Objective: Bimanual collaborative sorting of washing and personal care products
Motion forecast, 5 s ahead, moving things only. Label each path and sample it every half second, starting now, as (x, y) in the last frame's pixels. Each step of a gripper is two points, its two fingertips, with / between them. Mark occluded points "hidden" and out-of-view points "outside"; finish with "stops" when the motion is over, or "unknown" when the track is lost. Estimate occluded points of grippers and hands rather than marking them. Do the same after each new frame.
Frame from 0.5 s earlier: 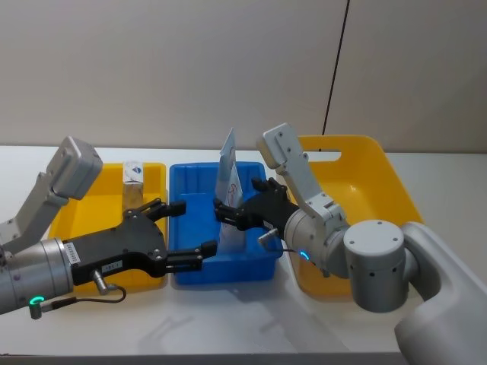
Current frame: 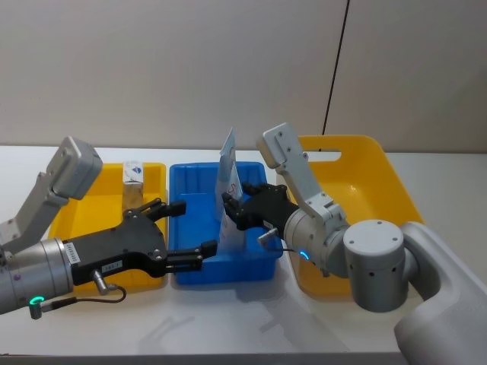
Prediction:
white and light blue tube: (232, 212) (232, 211) (231, 210) (239, 176) (249, 135) (294, 101) (335, 81) (349, 112) (362, 180) (355, 215) (358, 228)
robot's right gripper: (225, 195)/(243, 184) (234, 191)/(237, 190) (235, 191)/(236, 190) (242, 166)/(243, 165) (266, 107)/(267, 106) (323, 46)/(325, 45) (359, 57)/(360, 56) (370, 91)/(372, 90) (376, 106)/(380, 104) (366, 112)/(391, 103) (355, 118)/(399, 101)

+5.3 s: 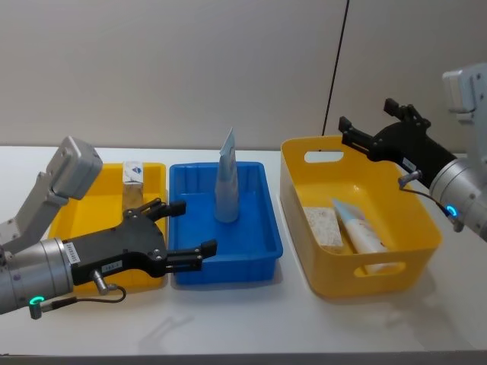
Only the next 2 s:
robot's right gripper: (342, 120)/(387, 100) (317, 136)/(357, 112) (295, 173)/(329, 143) (287, 191)/(319, 157) (285, 195)/(317, 161)

